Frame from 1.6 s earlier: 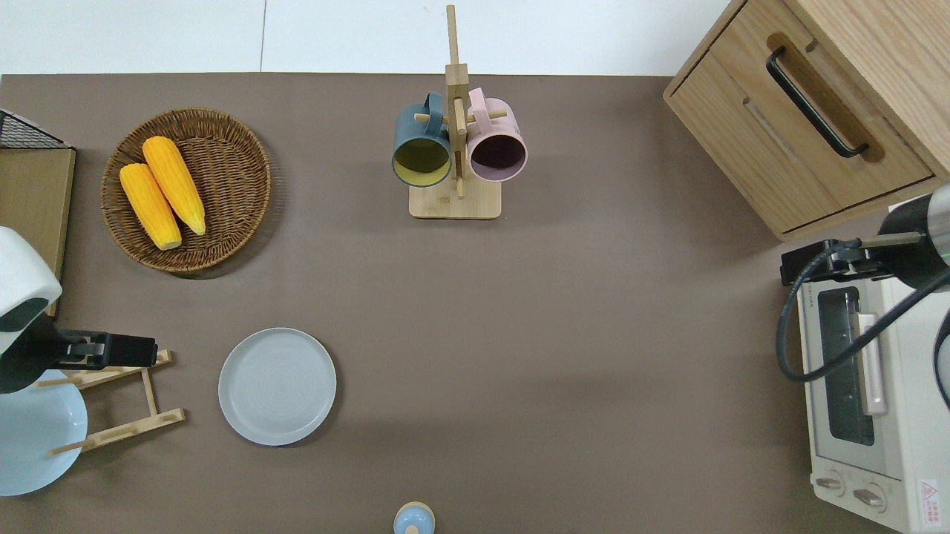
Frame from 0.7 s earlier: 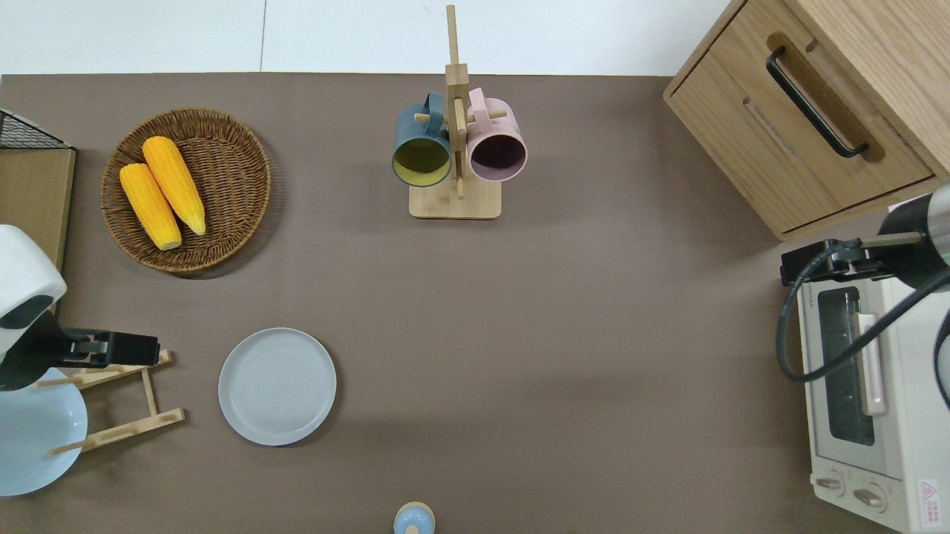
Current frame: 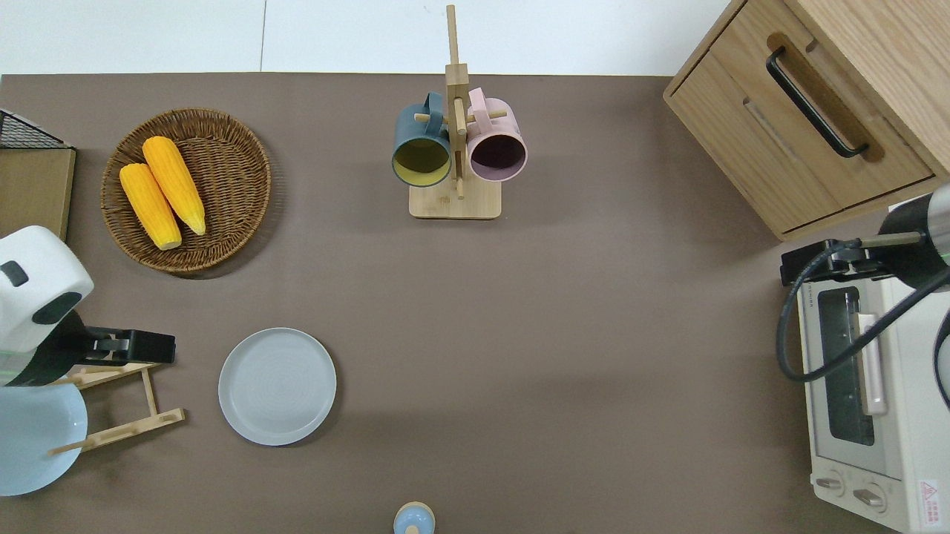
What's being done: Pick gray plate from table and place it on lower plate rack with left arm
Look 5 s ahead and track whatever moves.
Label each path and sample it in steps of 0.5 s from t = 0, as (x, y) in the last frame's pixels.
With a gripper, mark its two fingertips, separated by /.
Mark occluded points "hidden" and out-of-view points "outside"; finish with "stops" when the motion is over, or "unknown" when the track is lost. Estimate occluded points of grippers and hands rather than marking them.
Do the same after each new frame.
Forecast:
robot's left gripper: (163, 355)/(83, 354) (193, 353)/(120, 353) (211, 365)/(143, 365) (232, 371)/(170, 371) (248, 378)/(190, 379) (257, 380)/(202, 379) (264, 378)/(210, 377) (253, 375)/(229, 375) (242, 374)/(237, 374) (240, 374)/(236, 374) (218, 370)/(215, 370)

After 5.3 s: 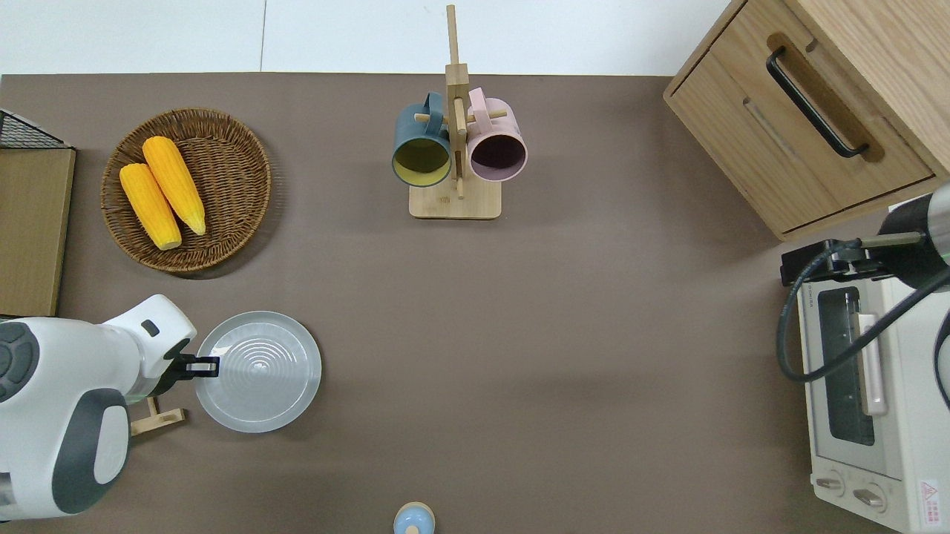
gray plate: (258, 371) (239, 370) (202, 375) (142, 389) (80, 403) (43, 409) (48, 409) (69, 406) (78, 403) (87, 399) (92, 398)
robot's left gripper: (208, 368)/(204, 368) (182, 366)/(178, 366) (148, 371)/(144, 371) (83, 378)/(78, 379) (6, 397)/(1, 397) outside outside outside (2, 406)/(1, 406) (8, 404)/(7, 404) outside

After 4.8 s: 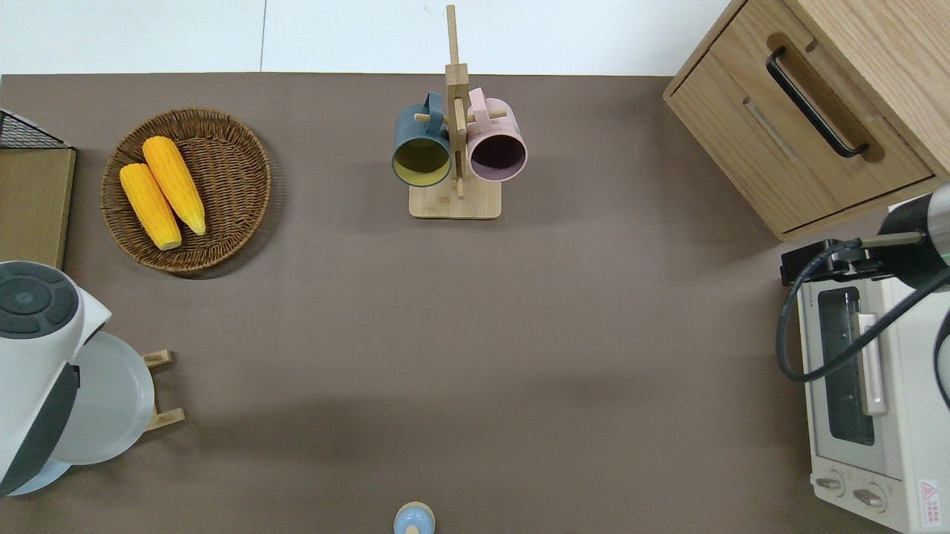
robot's left gripper: (7, 399)/(7, 399) outside (22, 406)/(21, 406) (45, 408)/(44, 409) (51, 411)/(47, 411) (80, 405)/(24, 414) (104, 376)/(24, 392) (172, 342)/(93, 364) (231, 330)/(153, 347) (246, 313)/(170, 314) (218, 303)/(143, 302)

